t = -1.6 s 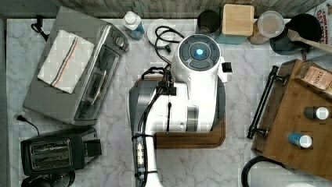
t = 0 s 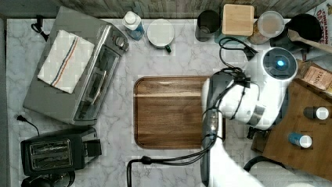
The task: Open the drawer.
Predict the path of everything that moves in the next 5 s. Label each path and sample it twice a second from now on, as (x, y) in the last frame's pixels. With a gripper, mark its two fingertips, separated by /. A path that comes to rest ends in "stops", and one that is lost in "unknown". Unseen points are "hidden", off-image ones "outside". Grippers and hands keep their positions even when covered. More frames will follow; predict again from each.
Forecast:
wooden drawer with black handle: (272, 107) (272, 107) (272, 107) (272, 107) (272, 107) (272, 107) (272, 107) (272, 107) (272, 107) (267, 105) (262, 104)
gripper: (250, 93)/(229, 79) (276, 106)/(257, 92) (279, 101)/(257, 89) (270, 97)/(247, 87) (267, 92)/(245, 83) (268, 94)/(247, 84) (272, 98)/(251, 88) (270, 105)/(250, 94) (265, 104)/(246, 93) (263, 102)/(243, 93) (257, 101)/(239, 91)

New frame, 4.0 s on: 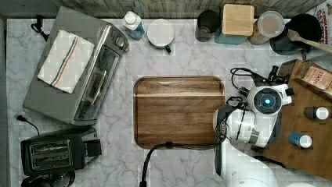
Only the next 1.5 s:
wooden drawer with black handle: (272, 107) (267, 105) (262, 104) (258, 102)
gripper: (265, 104)/(246, 93) (263, 102)/(243, 93) (257, 101)/(239, 91) (247, 96)/(229, 84)

